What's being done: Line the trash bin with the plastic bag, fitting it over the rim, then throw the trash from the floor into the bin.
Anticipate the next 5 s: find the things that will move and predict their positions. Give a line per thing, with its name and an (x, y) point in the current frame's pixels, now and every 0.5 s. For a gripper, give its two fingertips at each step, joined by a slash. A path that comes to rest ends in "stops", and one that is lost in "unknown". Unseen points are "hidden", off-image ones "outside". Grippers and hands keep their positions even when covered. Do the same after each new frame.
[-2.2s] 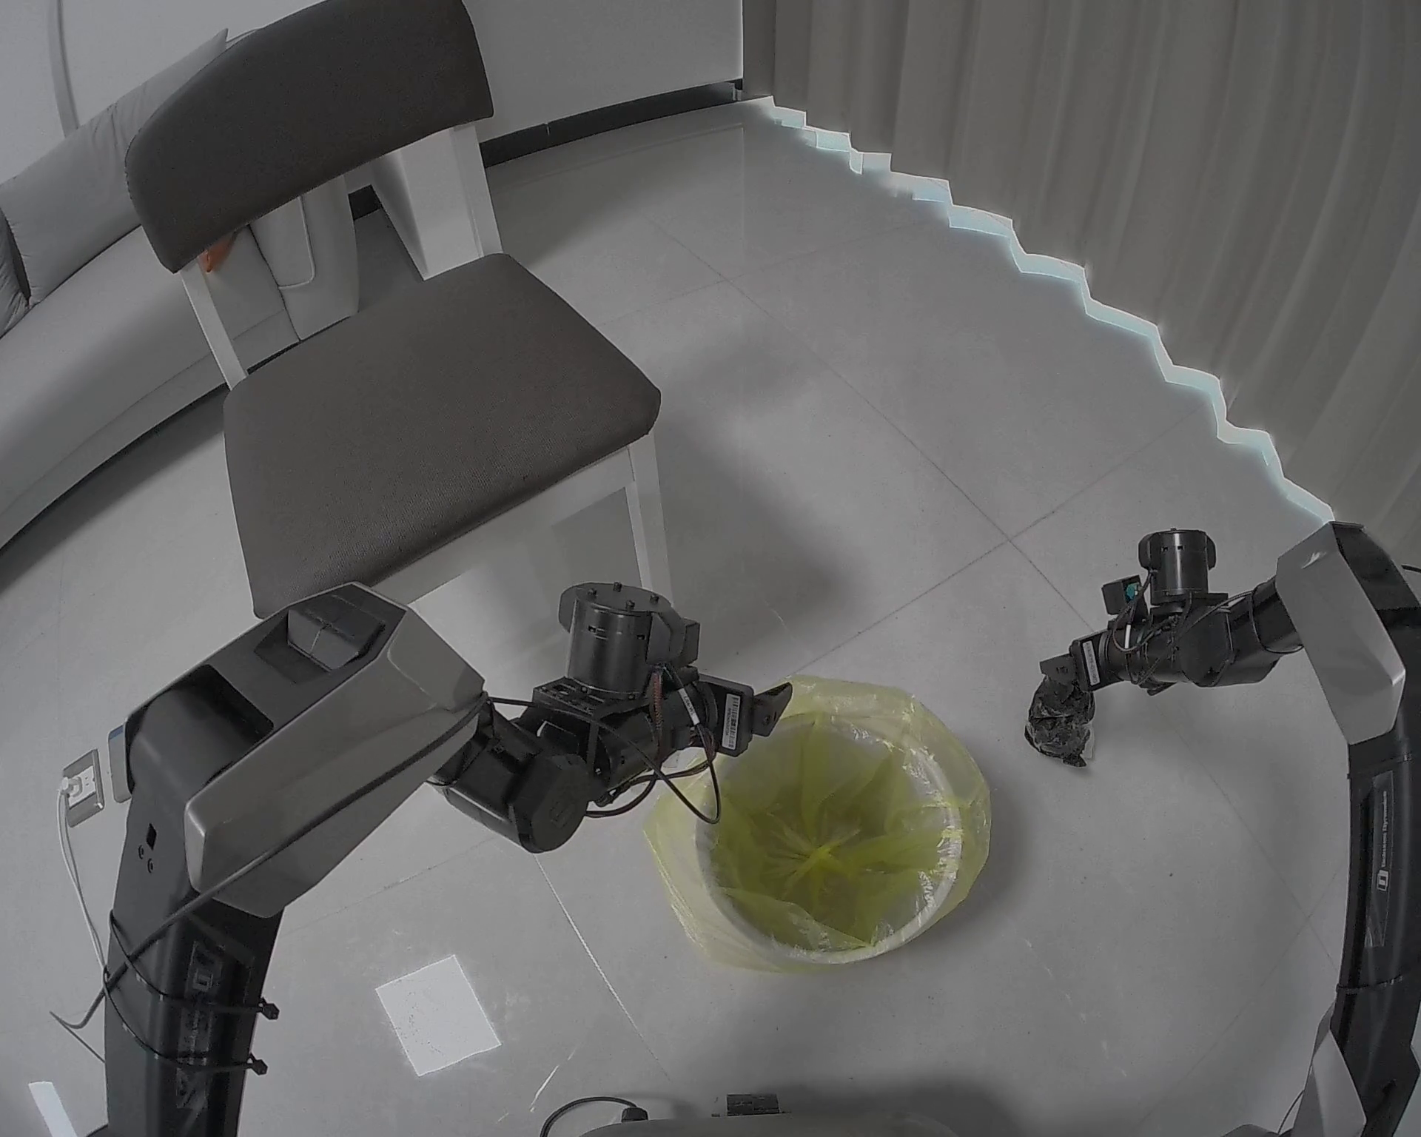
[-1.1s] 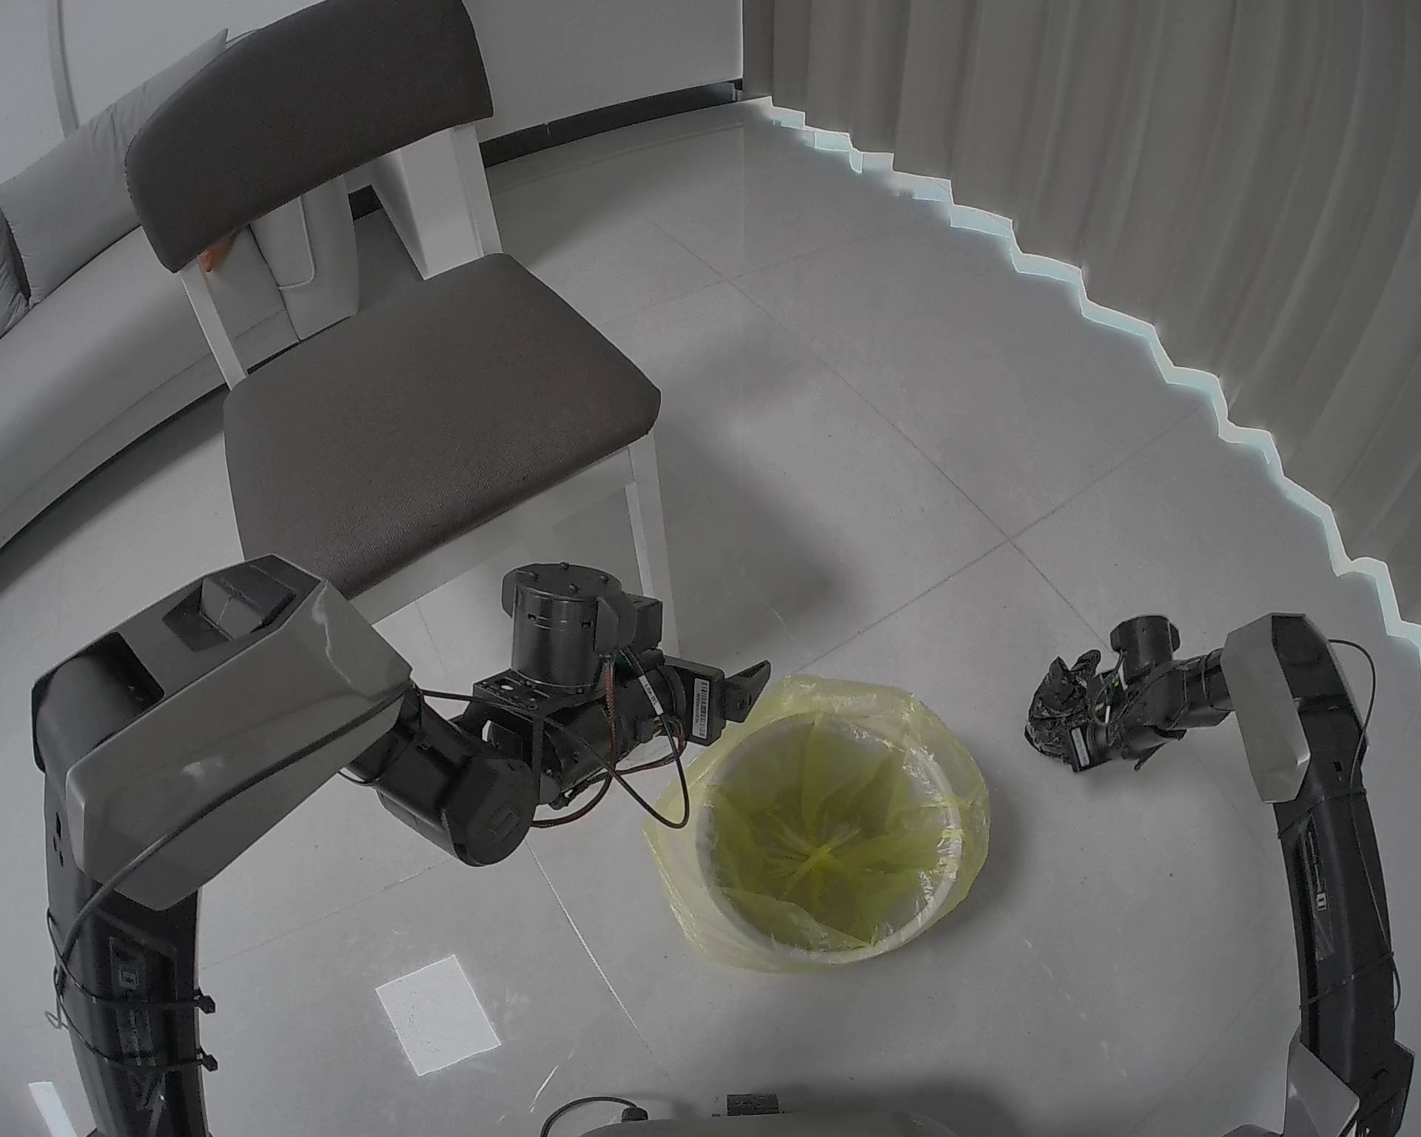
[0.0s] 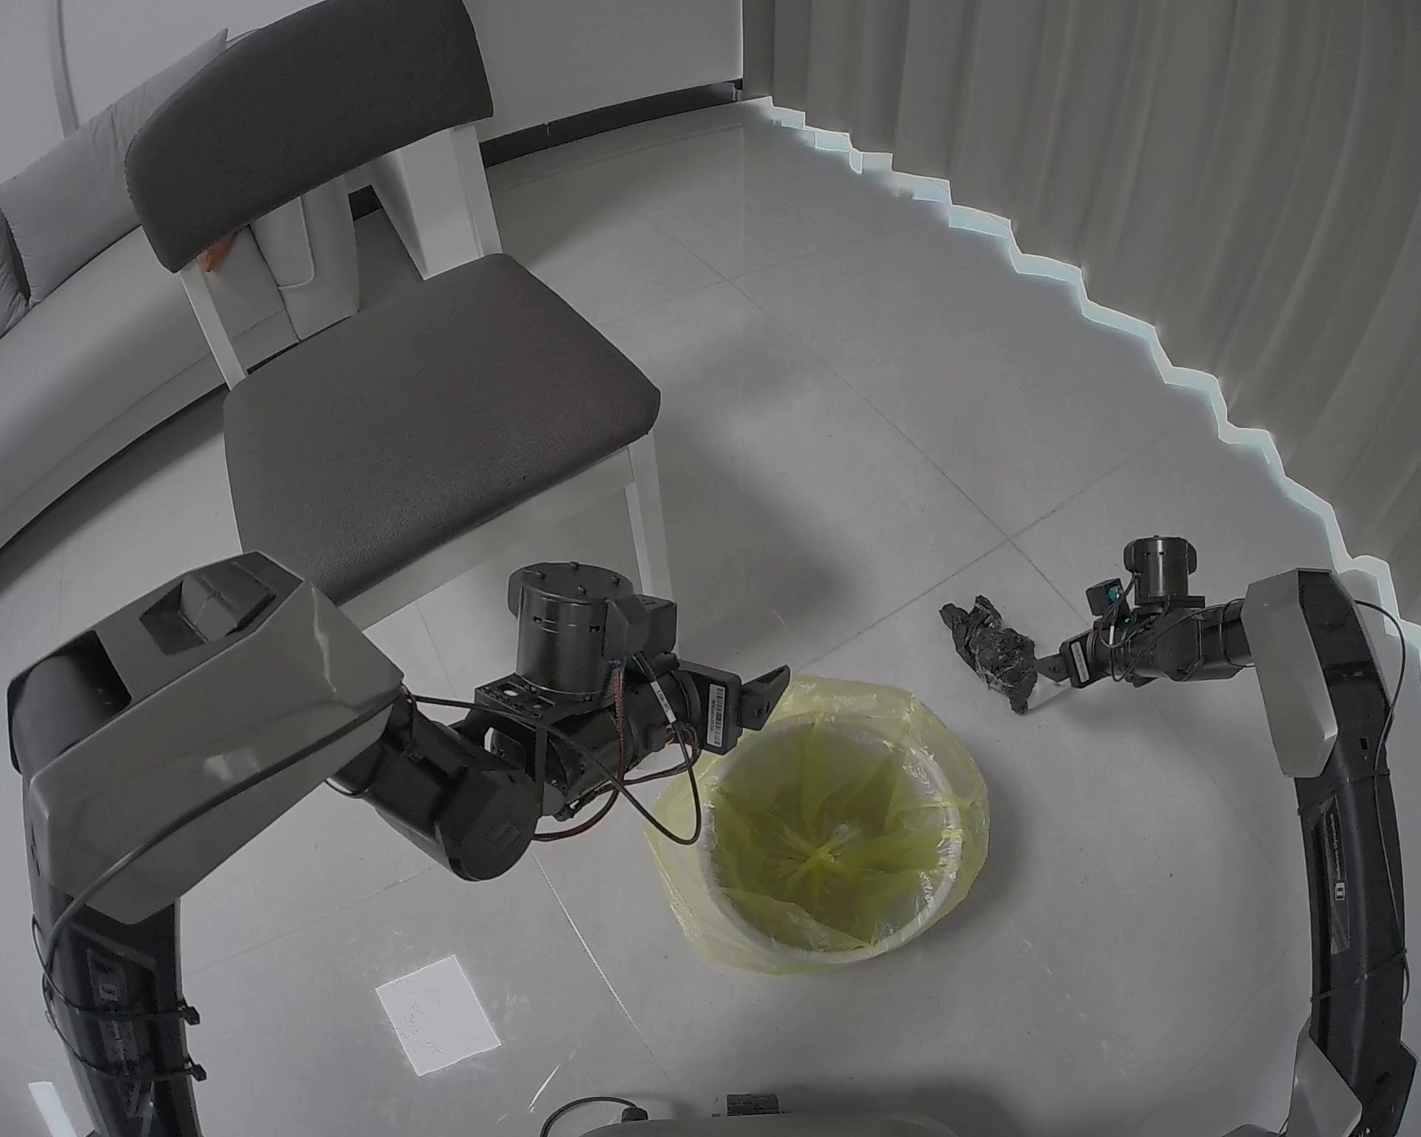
robot's left gripper: (673, 648)/(782, 679) (674, 631)/(786, 663) (695, 620)/(799, 674) (671, 661)/(771, 720) (628, 717)/(723, 787) (588, 640)/(687, 697) (578, 649)/(677, 710) (556, 653)/(653, 707) (529, 659)/(626, 714) (513, 663)/(608, 727) (518, 667)/(612, 733)
robot's right gripper: (1041, 661)/(1104, 633) (1030, 685)/(1092, 659) (1034, 657)/(1097, 636) (1024, 656)/(1089, 635) (1027, 642)/(1095, 623) (1036, 622)/(1108, 602) (1030, 625)/(1100, 605) (1008, 750)/(1073, 729) (1015, 955)/(1075, 938) (1030, 915)/(1092, 898) (1095, 784)/(1162, 768)

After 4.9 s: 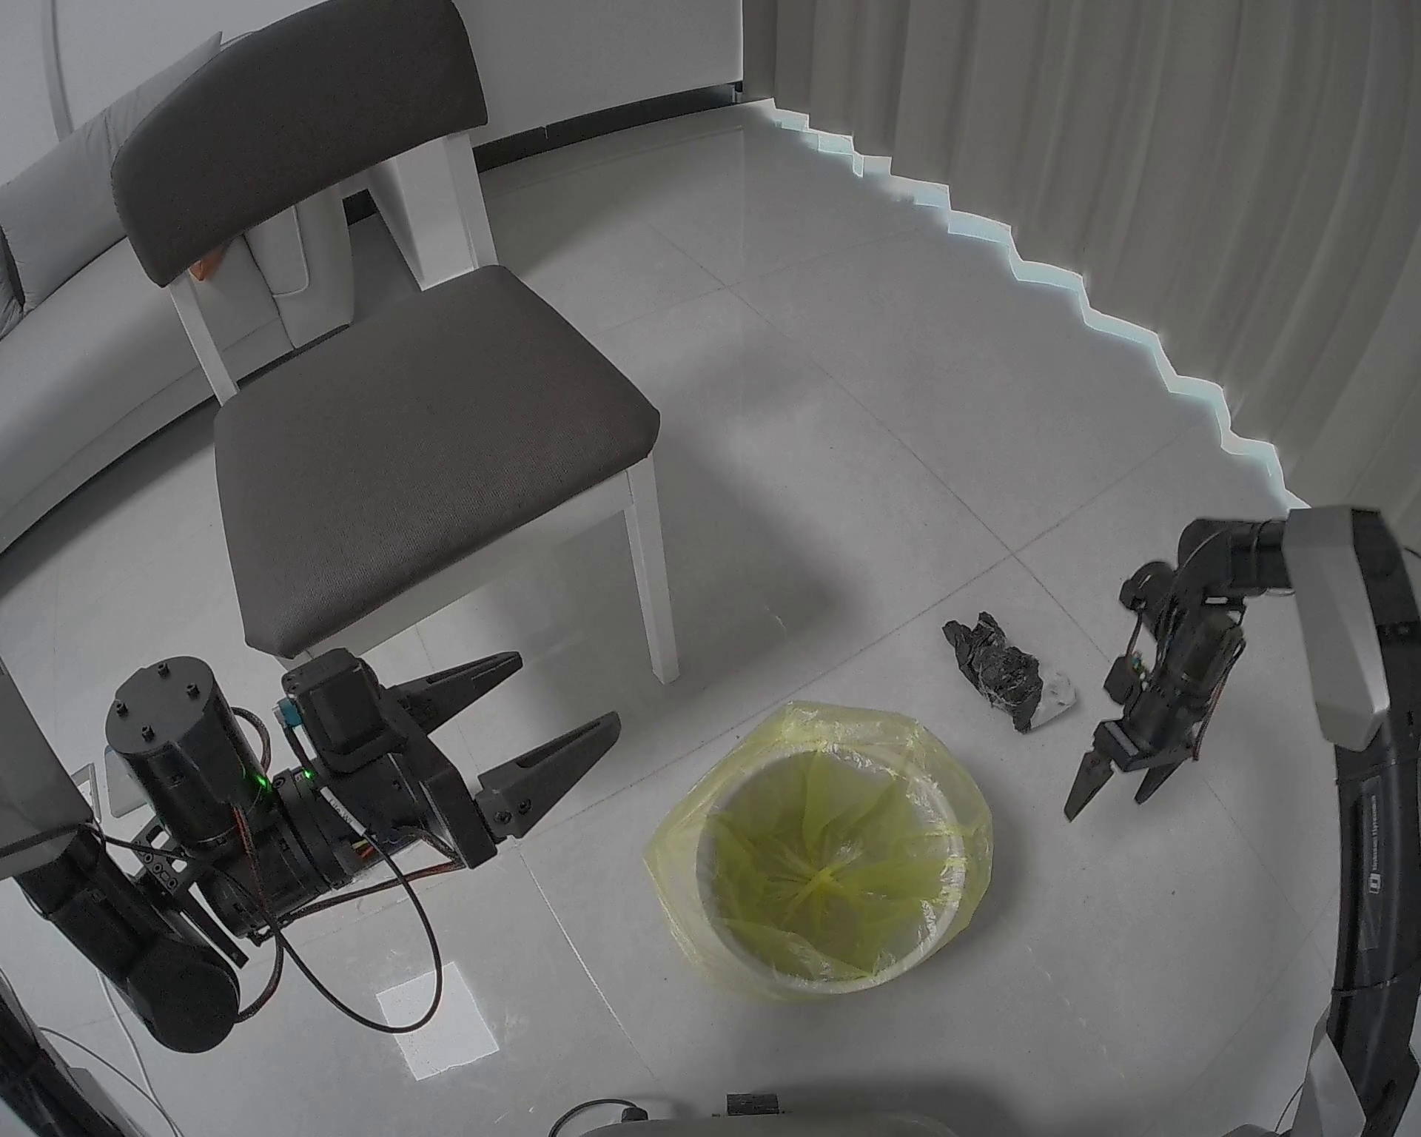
crumpled black and white plastic trash: (1008, 675) (1008, 675) (1008, 675) (1009, 677) (1014, 693) (1019, 720) stops
robot's left gripper: (518, 667)/(612, 733) (507, 658)/(601, 725) (502, 653)/(598, 737) (498, 634)/(596, 728) (514, 625)/(617, 703) (520, 643)/(627, 709) (496, 666)/(604, 728) (472, 668)/(579, 731) (462, 678)/(569, 741) (459, 693)/(565, 758) (454, 692)/(560, 760)
robot's right gripper: (1075, 816)/(1141, 800) (1232, 652)/(1293, 635) outside outside (1338, 497)/(1395, 474) (1186, 593)/(1254, 574) (1073, 633)/(1138, 615) (1033, 658)/(1093, 636) (1014, 725)/(1073, 704) (1011, 753)/(1069, 732) (1009, 765)/(1059, 744)

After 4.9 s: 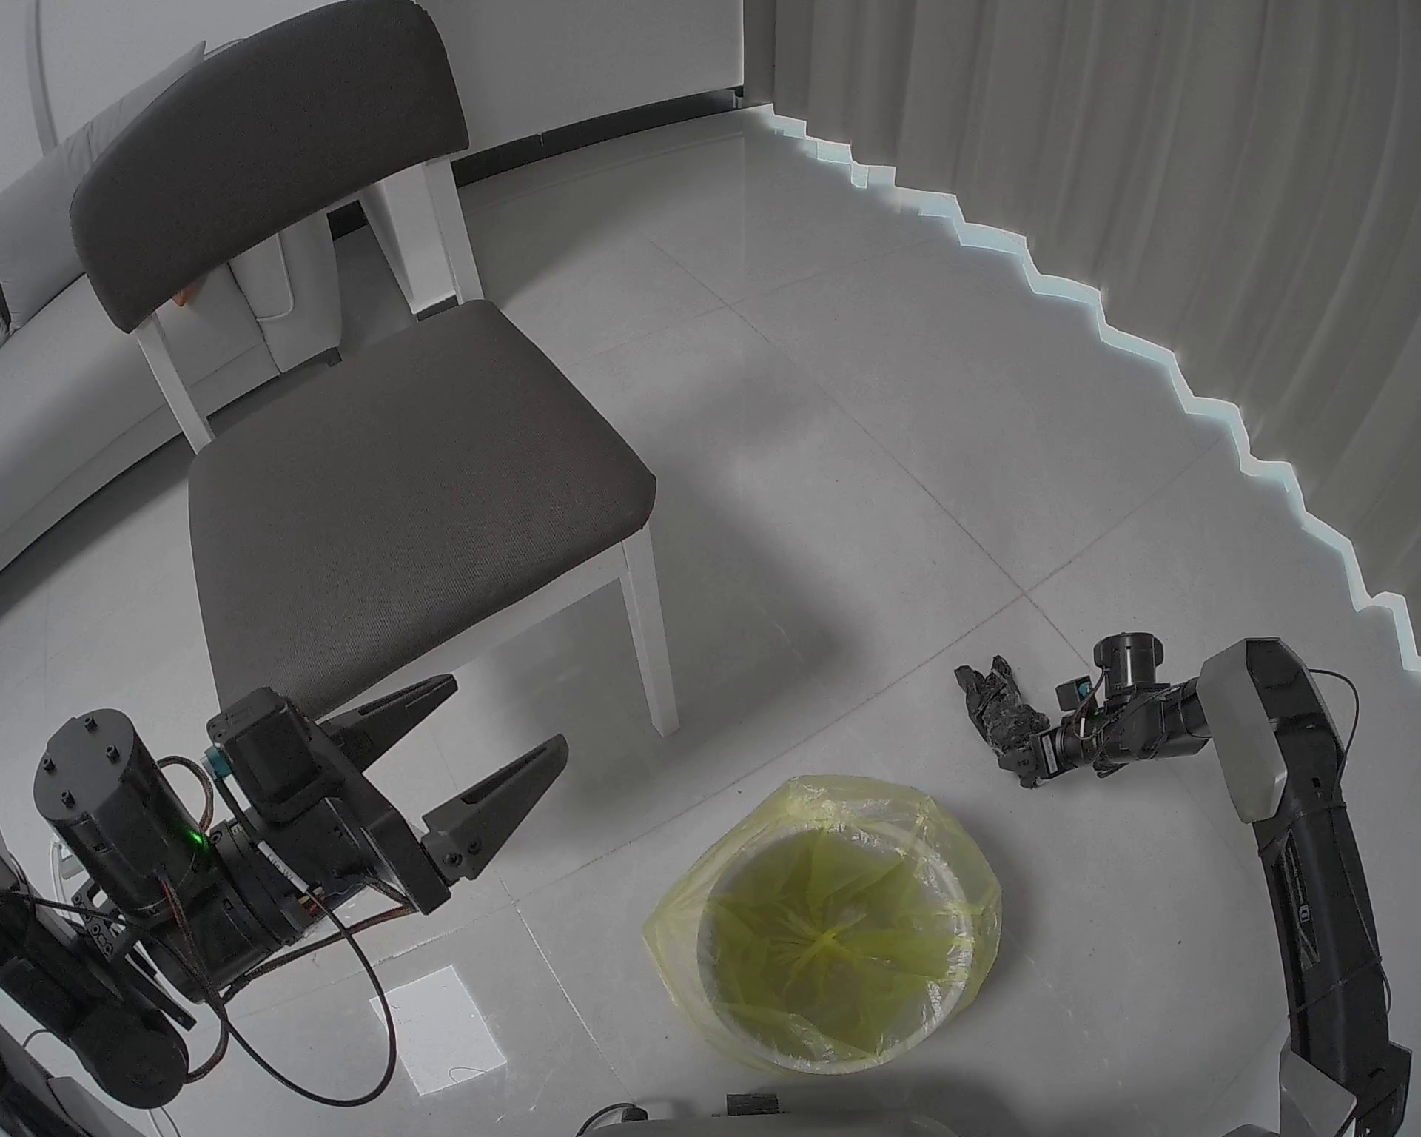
crumpled black and white plastic trash: (1017, 724) (1004, 728) (1007, 657) (964, 639) (908, 638) (835, 795) (807, 906) (822, 980) (815, 983) (815, 980) (809, 947)
robot's left gripper: (454, 690)/(561, 757) (453, 694)/(559, 761) (455, 696)/(561, 763) (455, 694)/(560, 759) (452, 695)/(557, 760) (444, 688)/(549, 752) (438, 676)/(542, 741) (433, 672)/(537, 739) (389, 688)/(498, 756) (336, 676)/(439, 716) (290, 621)/(389, 652)
robot's right gripper: (1007, 759)/(1064, 736) (1031, 763)/(1034, 761) (1045, 677)/(1048, 676) (1064, 650)/(1067, 649) (1008, 668)/(1011, 665) (929, 852)/(932, 847) (901, 936)/(904, 930) (875, 1008)/(931, 902) (969, 818)/(1056, 726) (1170, 673)/(1260, 601) (1256, 604)/(1343, 554)

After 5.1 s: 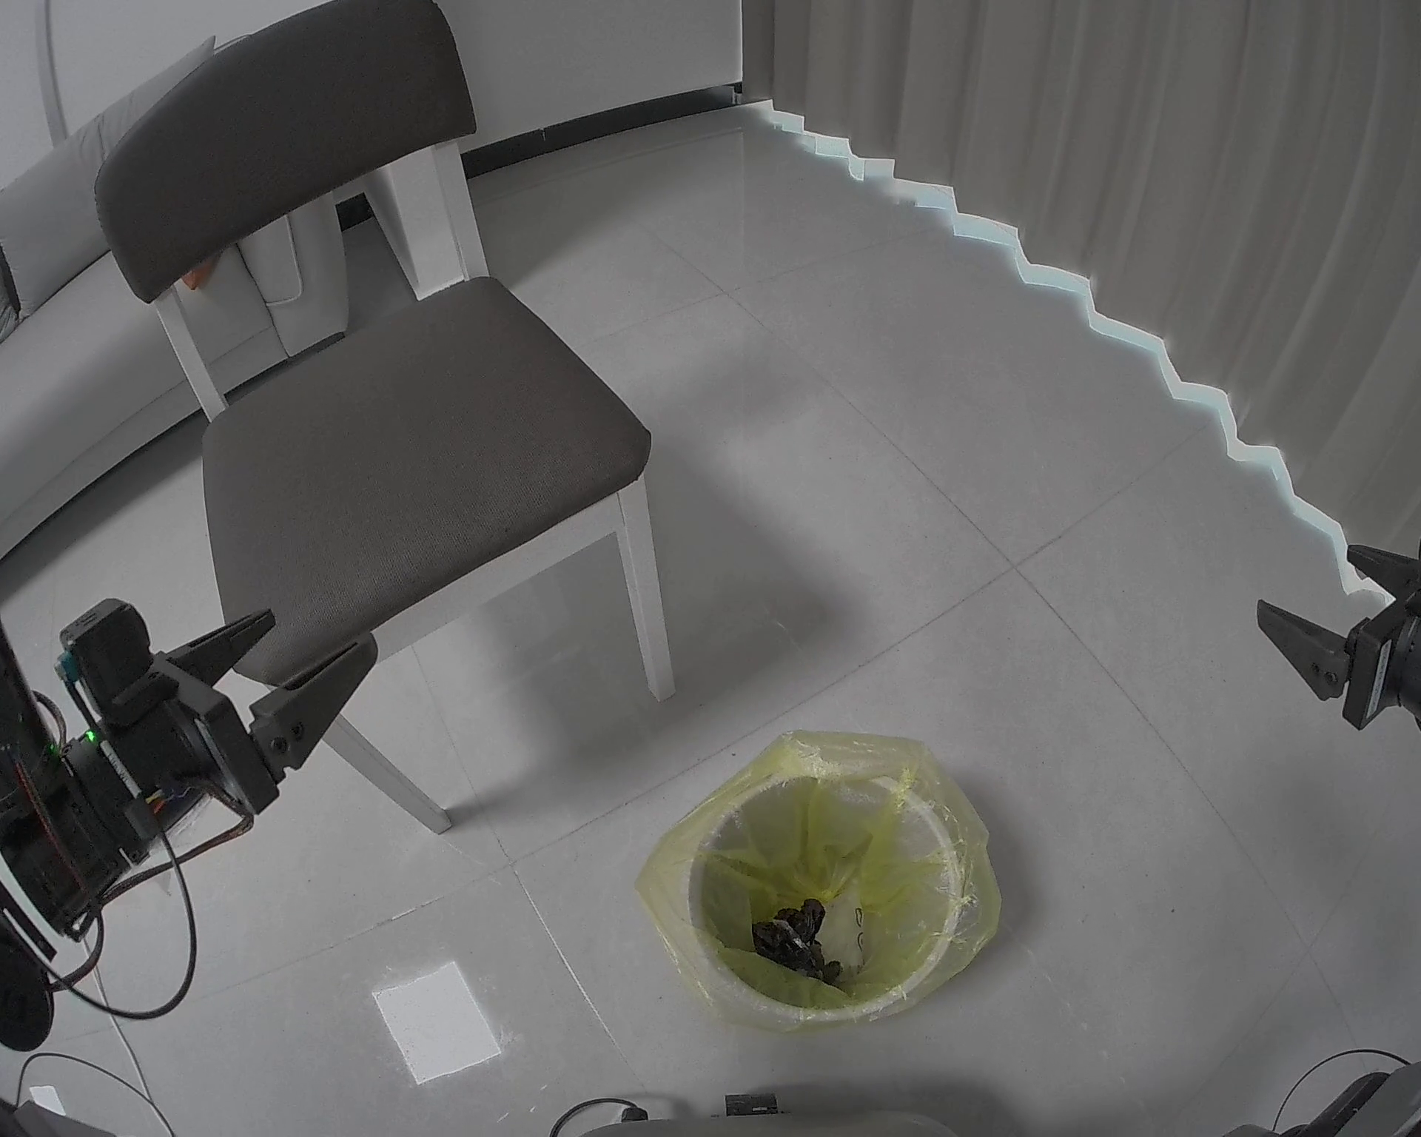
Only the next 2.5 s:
robot's left gripper: (273, 625)/(371, 657) (157, 716)/(240, 779) (73, 898)/(160, 1010) (75, 952)/(179, 1010) stops
robot's right gripper: (1266, 603)/(1352, 553) (1362, 686)/outside (1394, 897)/outside (1356, 937)/outside (1353, 941)/outside (1351, 940)/outside

